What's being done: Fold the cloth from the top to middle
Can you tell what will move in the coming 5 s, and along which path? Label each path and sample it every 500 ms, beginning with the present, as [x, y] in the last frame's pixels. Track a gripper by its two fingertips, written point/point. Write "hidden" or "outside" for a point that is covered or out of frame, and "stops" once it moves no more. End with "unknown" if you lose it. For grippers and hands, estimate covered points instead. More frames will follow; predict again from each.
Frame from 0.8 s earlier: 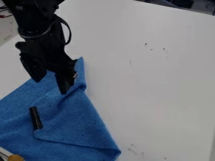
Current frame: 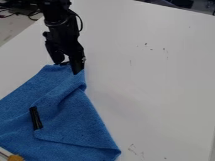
blue cloth: [57, 120] [57, 120] [57, 120] [57, 120] [57, 120] [57, 120] [56, 119] [55, 115] [55, 120] [57, 127] [57, 127]
black robot gripper: [58, 64]/[75, 74] [56, 60]/[72, 70] [54, 57]/[69, 66] [55, 56]/[70, 65] [57, 58]/[72, 68] [60, 60]/[73, 70] [64, 63]/[69, 67] [61, 53]/[64, 55] [56, 72]/[60, 73] [54, 97]/[58, 99] [49, 102]/[55, 113]

